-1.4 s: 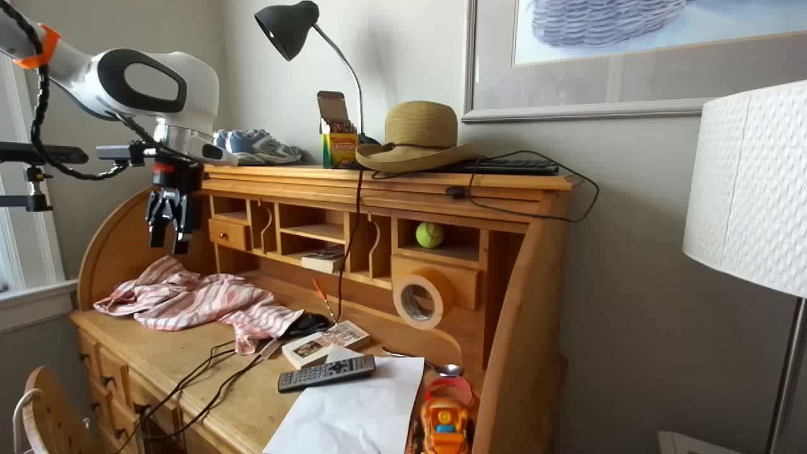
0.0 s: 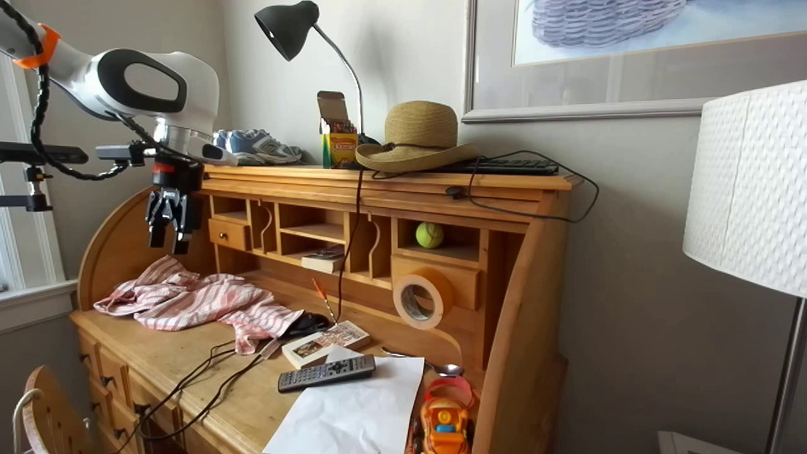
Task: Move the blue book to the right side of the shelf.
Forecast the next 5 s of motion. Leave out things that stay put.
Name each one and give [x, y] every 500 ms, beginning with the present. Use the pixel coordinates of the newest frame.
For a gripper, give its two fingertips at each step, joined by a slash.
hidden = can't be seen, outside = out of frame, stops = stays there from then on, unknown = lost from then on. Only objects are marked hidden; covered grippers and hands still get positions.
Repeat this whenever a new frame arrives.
gripper: [179, 254]/[157, 248] [180, 255]/[157, 249] [221, 288]/[195, 286] [254, 286]/[230, 292] [271, 268]/[253, 274] [291, 266]/[274, 270] [294, 298]/[277, 300] [296, 287]/[280, 290] [295, 257]/[279, 266] [307, 252]/[292, 266] [314, 254]/[299, 269]

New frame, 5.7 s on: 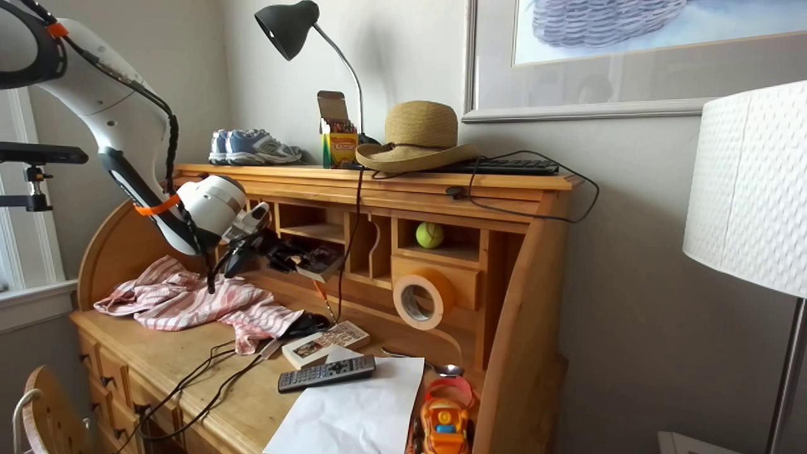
blue-purple paperback book: [324, 262] [317, 264] [306, 262] [292, 264] [278, 272] [272, 299] [263, 294] [252, 280] [242, 274] [236, 282] [246, 270]
gripper: [315, 267]/[308, 273] [308, 269]/[305, 272] [291, 270]/[286, 274] [276, 271]/[271, 276] [261, 280]/[256, 285] [250, 305]/[246, 309] [243, 299]/[240, 302] [233, 280]/[228, 282] [218, 282]/[213, 283] [212, 293]/[206, 293] [226, 279]/[221, 280]

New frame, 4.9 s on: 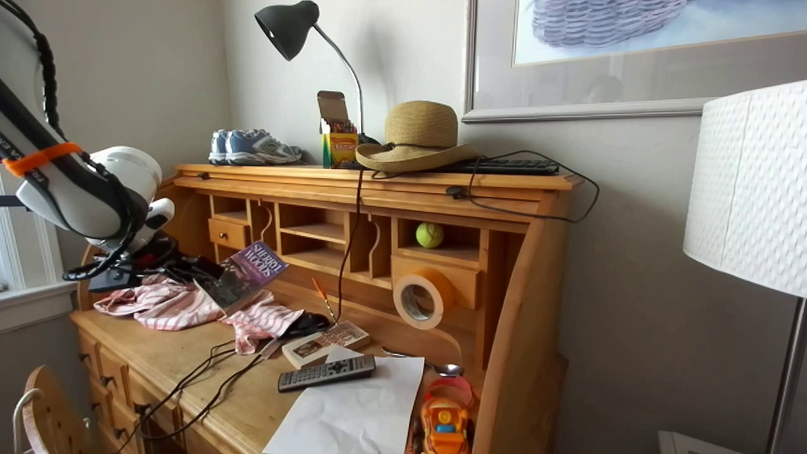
blue-purple paperback book: [241, 277] [256, 252] [237, 242] [237, 291] [241, 293] [254, 270] [261, 257] stops
gripper: [219, 286]/[213, 286] [232, 260]/[228, 259] [210, 249]/[203, 248] [206, 297]/[198, 295] [209, 301]/[201, 298] [224, 278]/[215, 276] [230, 266]/[220, 265] [235, 265]/[225, 264] stops

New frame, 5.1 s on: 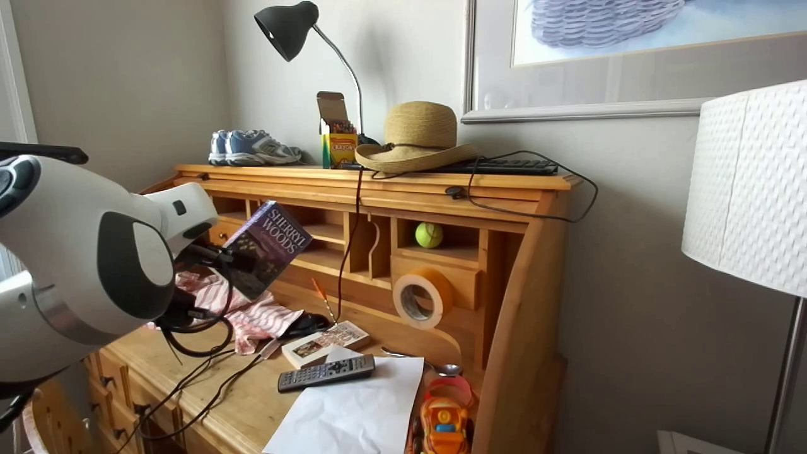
blue-purple paperback book: [262, 251] [264, 249] [288, 237] [293, 248] [304, 257] [313, 257] [329, 258] [323, 255] [330, 250] [329, 247] [338, 256]
gripper: [234, 263]/[225, 261] [233, 265]/[222, 263] [260, 252]/[250, 249] [267, 259]/[258, 256] [275, 268]/[266, 264] [287, 267]/[278, 264] [309, 271]/[301, 268] [298, 266]/[291, 263] [305, 260]/[297, 257] [301, 260]/[293, 256] [315, 271]/[307, 266]

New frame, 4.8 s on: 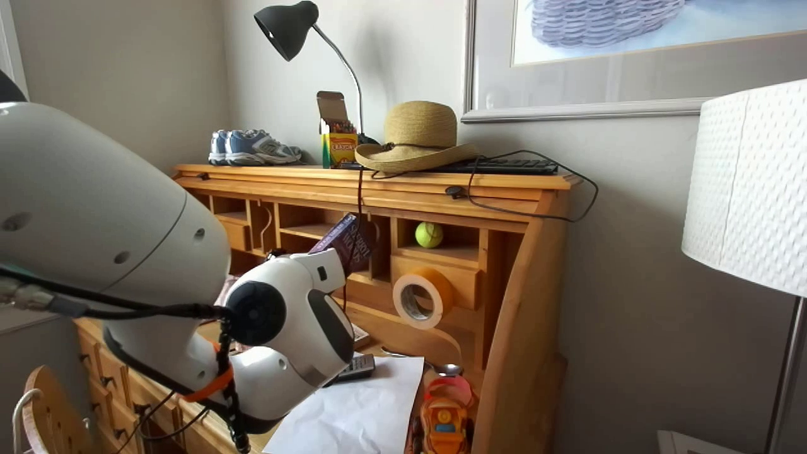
blue-purple paperback book: [337, 255] [340, 258] [322, 276] [331, 275] [334, 269] [337, 262] [346, 253] [350, 253] stops
gripper: [311, 267]/[303, 263] [315, 274]/[307, 270] [293, 292]/[286, 288] [301, 293]/[294, 288] [308, 282]/[301, 278] [300, 277]/[293, 272] [321, 267]/[315, 262] [320, 267]/[314, 262] [313, 267]/[307, 261] [326, 250]/[320, 245] [323, 246]/[317, 242]

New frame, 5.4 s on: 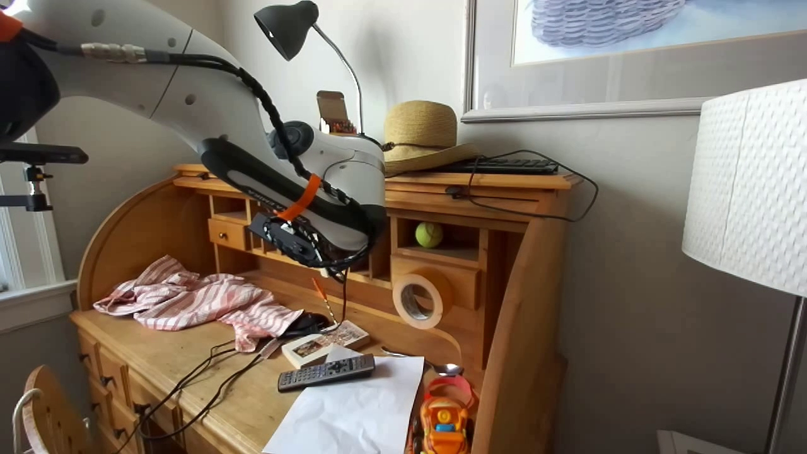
gripper: [325, 245]/[319, 241] [328, 242]/[321, 238] [336, 233]/[329, 230] [341, 242]/[334, 239] [344, 250]/[337, 247] [350, 244]/[340, 241] [365, 238]/[336, 230] [367, 234]/[334, 225] [341, 239]/[308, 225] [302, 231]/[268, 213] [294, 216]/[260, 195]

